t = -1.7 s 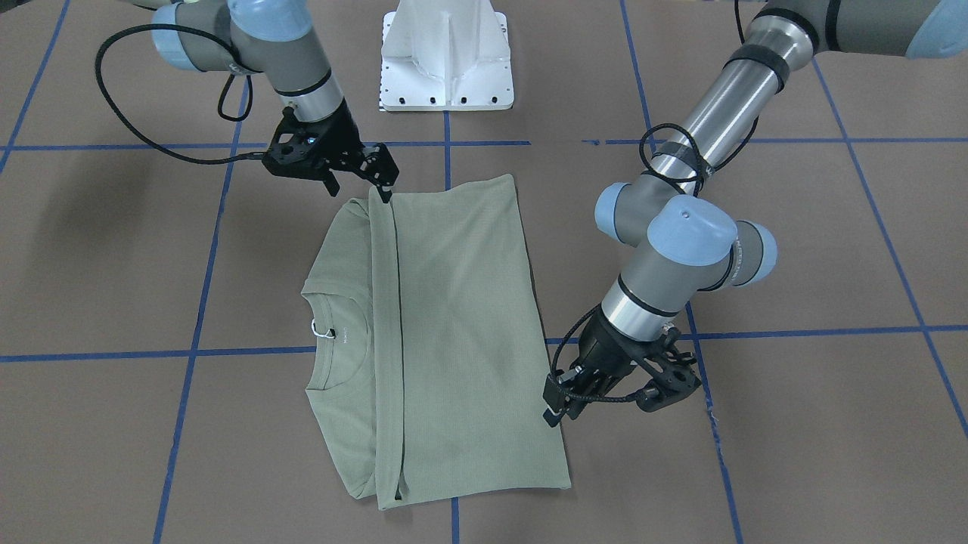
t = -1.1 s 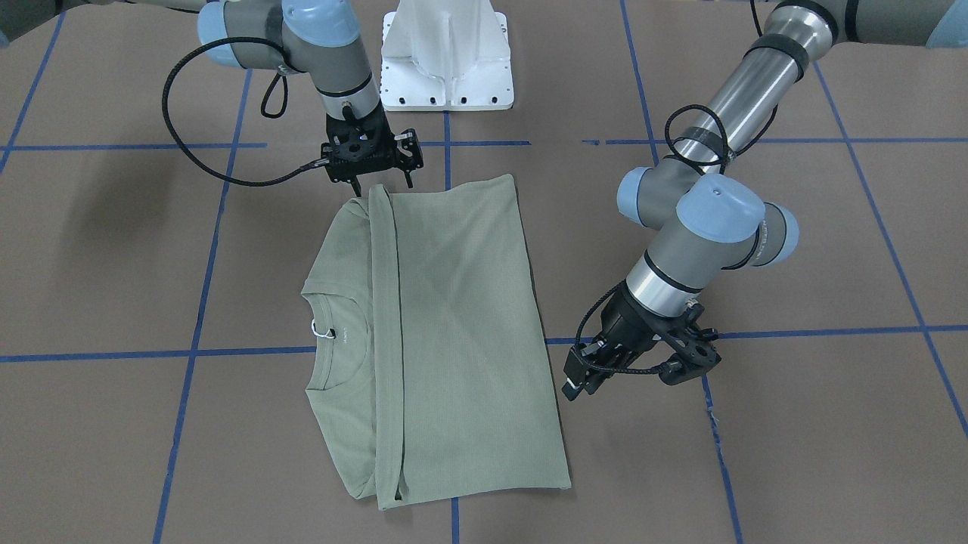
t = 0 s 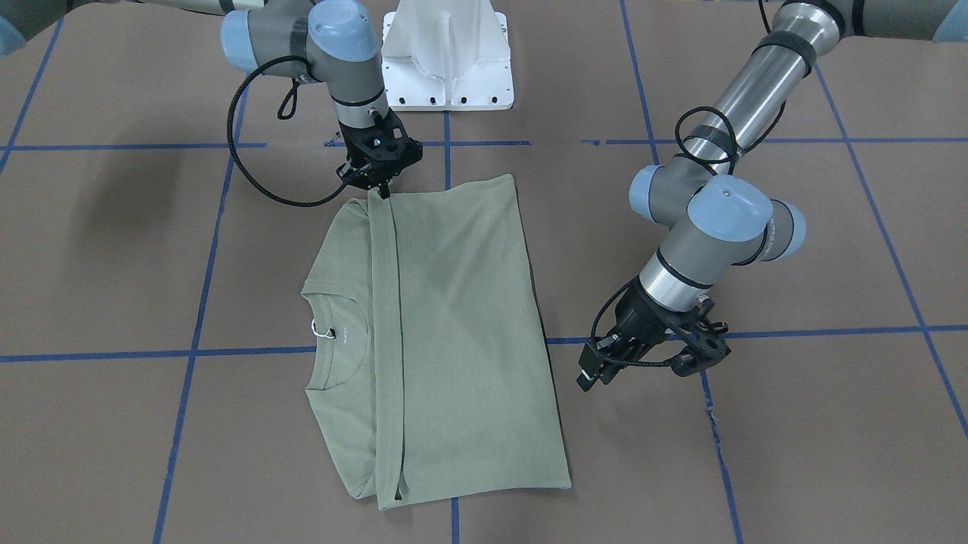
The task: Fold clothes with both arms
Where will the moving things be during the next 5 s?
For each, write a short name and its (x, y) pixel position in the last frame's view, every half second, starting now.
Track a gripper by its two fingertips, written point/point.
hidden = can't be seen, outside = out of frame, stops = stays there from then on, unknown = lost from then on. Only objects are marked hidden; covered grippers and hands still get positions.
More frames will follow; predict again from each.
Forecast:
robot's left gripper: (599, 381)/(580, 387) (595, 378)/(575, 384) (591, 375)/(570, 382) (590, 374)/(569, 381) stops
robot's right gripper: (380, 199)/(380, 199) (335, 195)/(335, 195) (310, 190)/(309, 191) (315, 187)/(302, 192) (341, 181)/(305, 184) (348, 193)/(314, 179) (350, 213)/(318, 197) (348, 221)/(316, 202) (349, 226)/(317, 206) (345, 224)/(324, 211) (343, 216)/(340, 215)

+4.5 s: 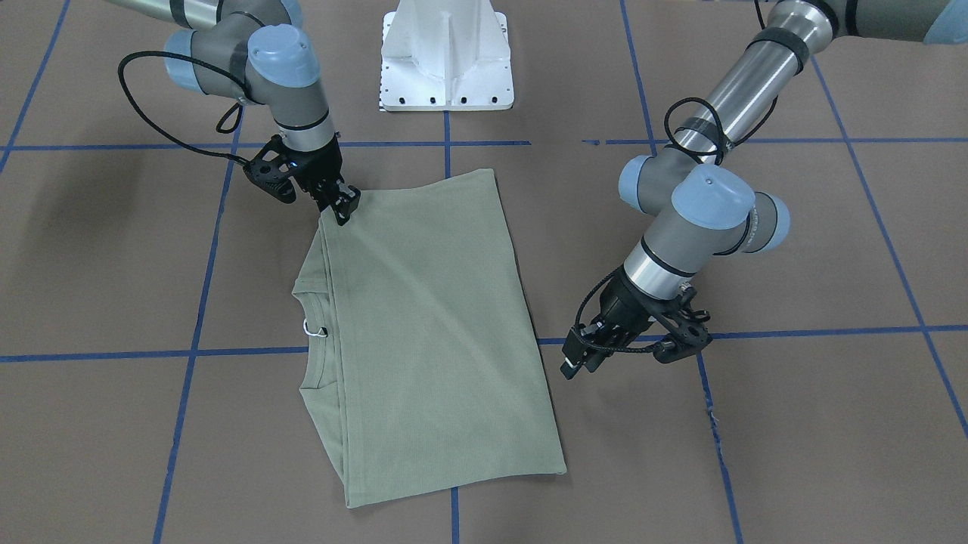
green T-shirt: (427, 340) (427, 340) (426, 335) (425, 330) (423, 326) (422, 323) (422, 323) (422, 323) (421, 315) (419, 306) (421, 324)
robot's left gripper: (586, 370)/(564, 376) (588, 368)/(567, 374) (585, 339)/(565, 343) (528, 243)/(509, 246) (512, 189)/(493, 193) (506, 174)/(487, 179) (504, 171)/(486, 176) (494, 174)/(493, 174) (476, 135)/(475, 135) (500, 165)/(499, 165) (517, 262)/(515, 262)
robot's right gripper: (345, 224)/(325, 211) (343, 215)/(341, 214) (346, 201)/(344, 200) (352, 182)/(350, 181) (351, 181)/(349, 180) (351, 180)/(349, 179) (352, 180)/(350, 179) (350, 181)/(348, 180) (345, 171)/(343, 170) (335, 194)/(333, 192) (341, 275)/(339, 274)

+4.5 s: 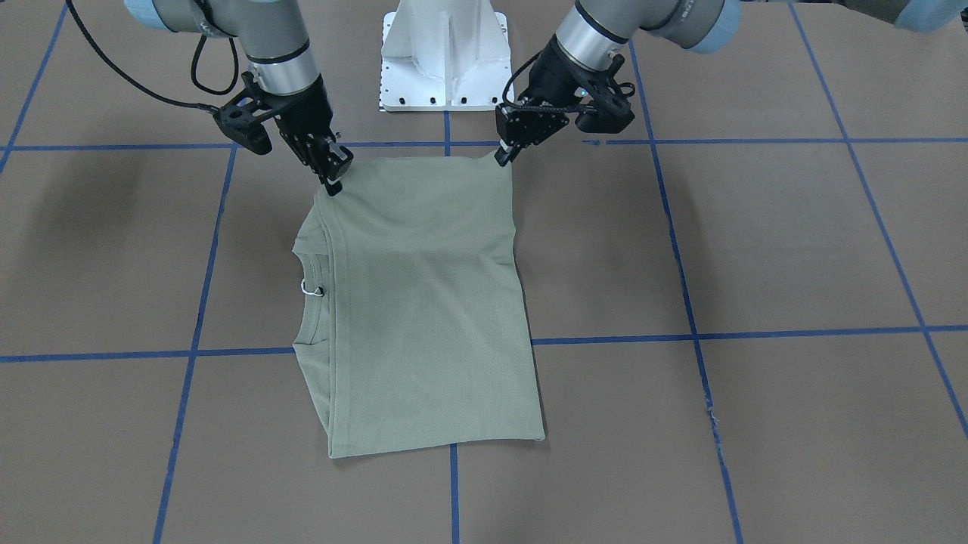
green T-shirt: (419, 305) (421, 325) (424, 345) (426, 365) (426, 368) stops
robot's left gripper: (501, 169)/(500, 169) (518, 266)/(516, 266) (527, 345)/(526, 345) (546, 402)/(544, 402) (581, 416)/(556, 420) (597, 398)/(572, 399) (621, 376)/(597, 376) (627, 371)/(599, 370) (630, 366)/(597, 364) (644, 363)/(611, 362) (686, 348)/(653, 344)
robot's right gripper: (336, 197)/(334, 196) (341, 279)/(339, 277) (348, 346)/(345, 344) (339, 402)/(329, 397) (270, 463)/(212, 454) (267, 433)/(220, 428) (357, 351)/(355, 351) (384, 362)/(384, 362) (311, 443)/(311, 443) (210, 503)/(210, 503) (87, 452)/(87, 452)

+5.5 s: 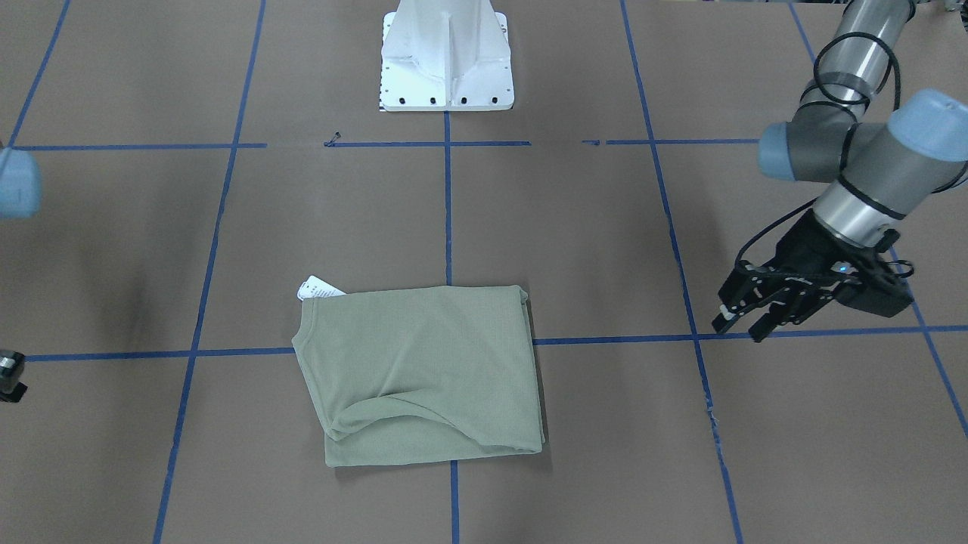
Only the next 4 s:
robot's left gripper: (827, 327)/(788, 317) outside/(922, 256) outside/(940, 205) outside outside outside outside/(964, 143) stops

